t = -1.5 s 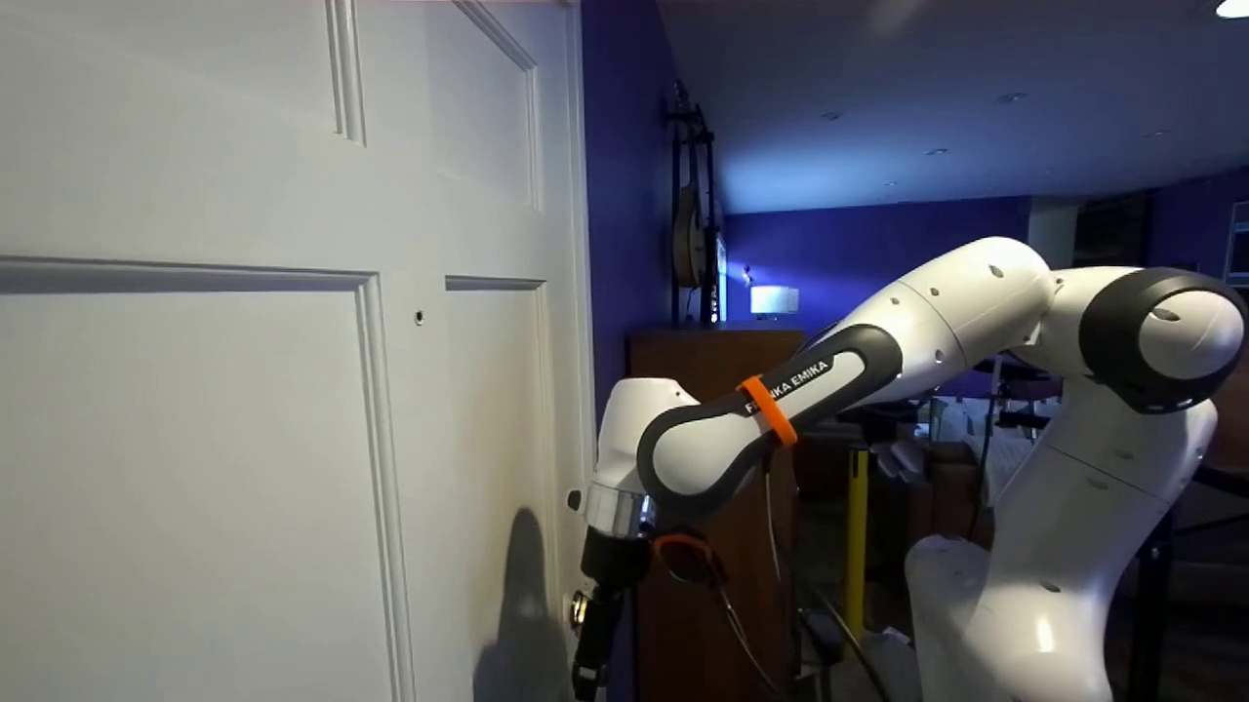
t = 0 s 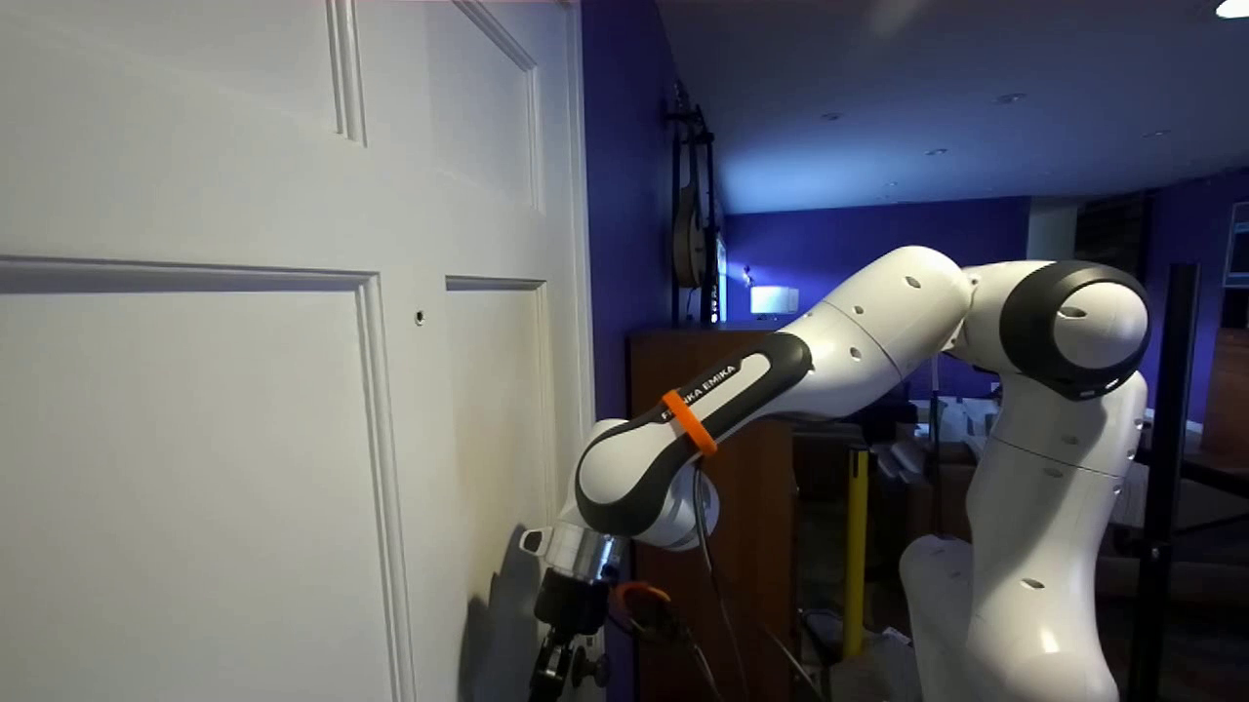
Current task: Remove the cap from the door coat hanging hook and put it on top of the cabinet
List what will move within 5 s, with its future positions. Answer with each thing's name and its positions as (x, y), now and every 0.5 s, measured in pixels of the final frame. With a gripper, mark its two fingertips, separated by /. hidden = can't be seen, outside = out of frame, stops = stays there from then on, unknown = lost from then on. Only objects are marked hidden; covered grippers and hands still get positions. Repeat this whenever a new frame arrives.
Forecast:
dark camouflage cap: hidden hidden hidden hidden hidden (549, 691) (572, 678) (575, 672) (580, 649) (602, 606) (623, 563)
gripper: outside outside outside outside (531, 691)/(531, 693) (570, 661)/(569, 663) (590, 630)/(590, 632) (591, 631)/(590, 632) (596, 591)/(595, 592) (628, 507)/(627, 508) (650, 478)/(649, 479)

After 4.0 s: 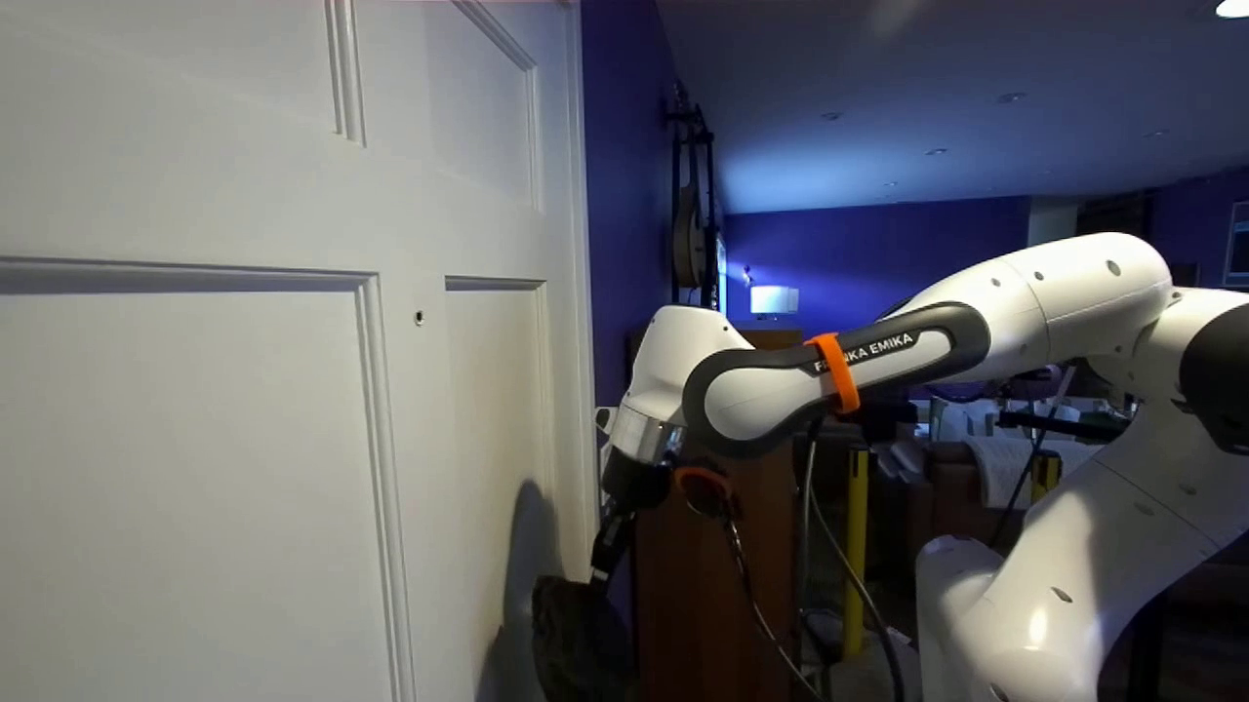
dark camouflage cap: (580, 649) (602, 606) (623, 563) (642, 516) (657, 465) (672, 429) (686, 402) (700, 375) (722, 346) (732, 333) (734, 324)
gripper: (596, 591)/(595, 592) (628, 507)/(627, 508) (650, 478)/(649, 479) (651, 475)/(650, 475) (670, 413)/(669, 412) (694, 365)/(693, 365) (700, 355)/(699, 354) (707, 333)/(706, 333) (734, 286)/(733, 285) (740, 277)/(739, 276) (740, 277)/(738, 276)

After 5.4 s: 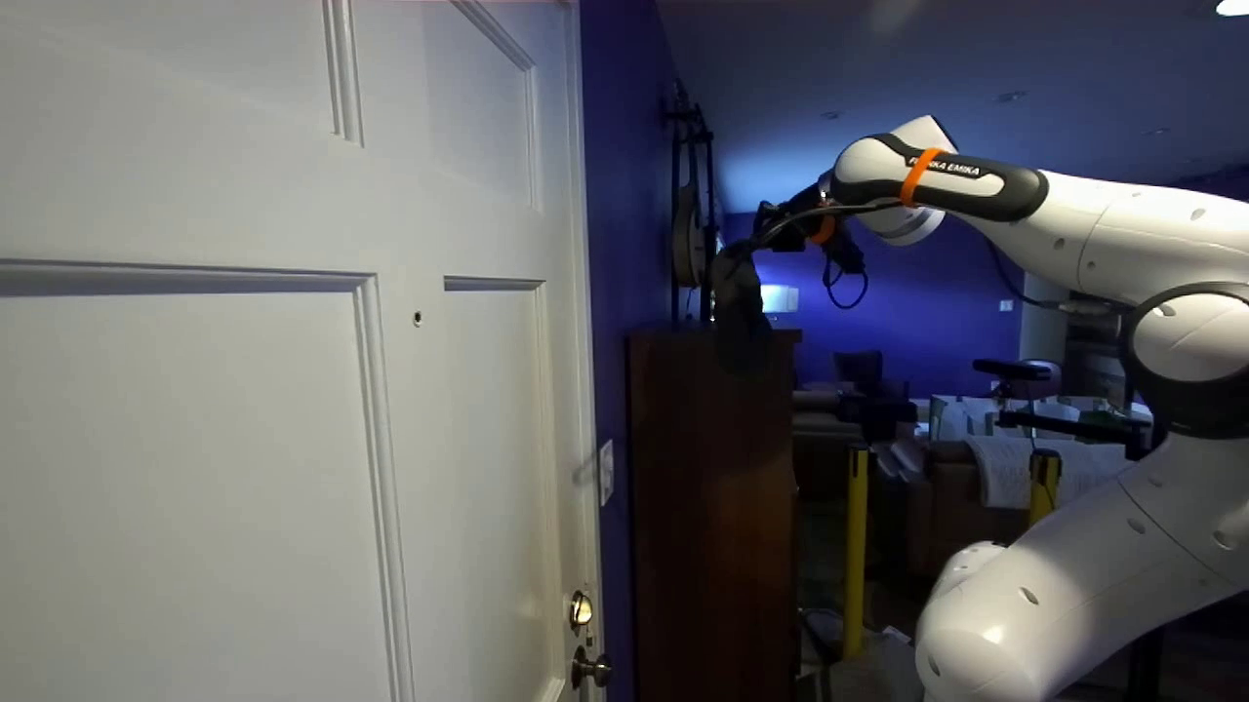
dark camouflage cap: (740, 310) (762, 277) (773, 274) (771, 283) (765, 295) (763, 303) stops
gripper: (746, 251)/(745, 250) (767, 219)/(766, 218) (777, 218)/(776, 217) (774, 226)/(773, 224) (762, 241)/(761, 240) (768, 243)/(767, 242) (770, 245)/(769, 244) (769, 261)/(769, 260) (778, 263)/(778, 262) (783, 271)/(782, 270) (785, 278)/(784, 275)

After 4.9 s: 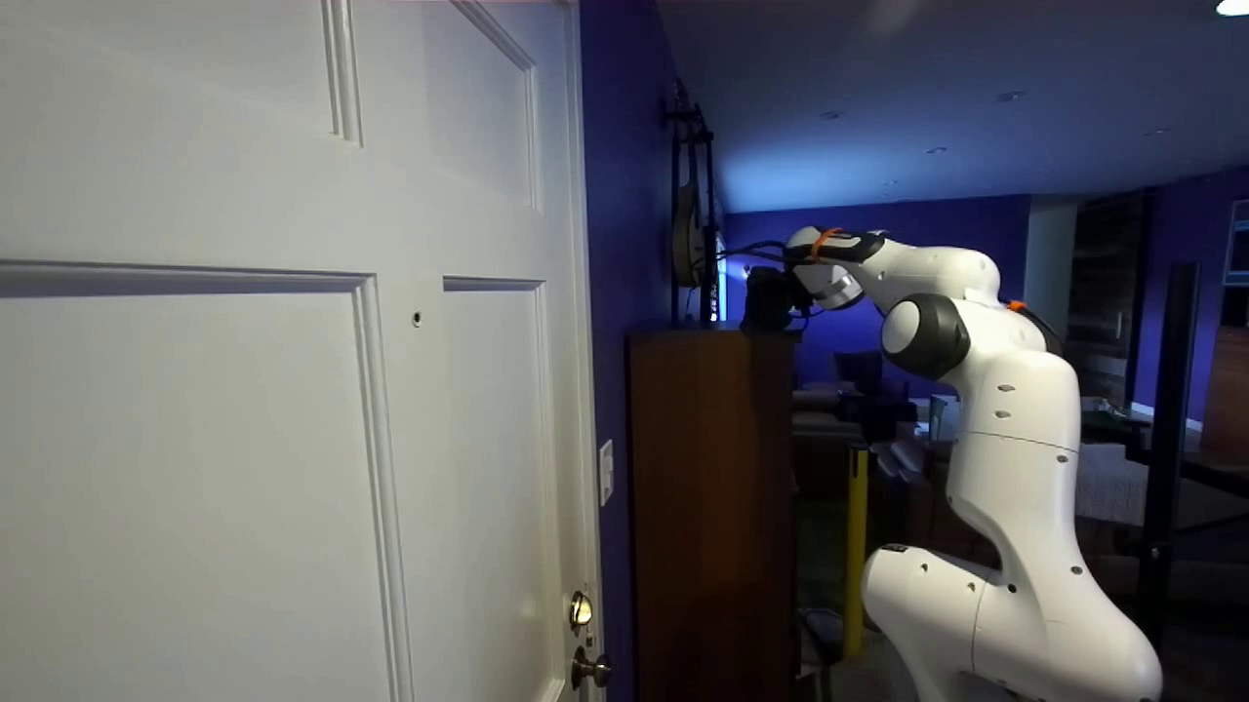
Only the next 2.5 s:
gripper: (785, 276)/(785, 275) (788, 281)/(783, 263) (789, 275)/(775, 243) (791, 291)/(766, 264) (787, 285)/(755, 263) (770, 284)/(735, 265)

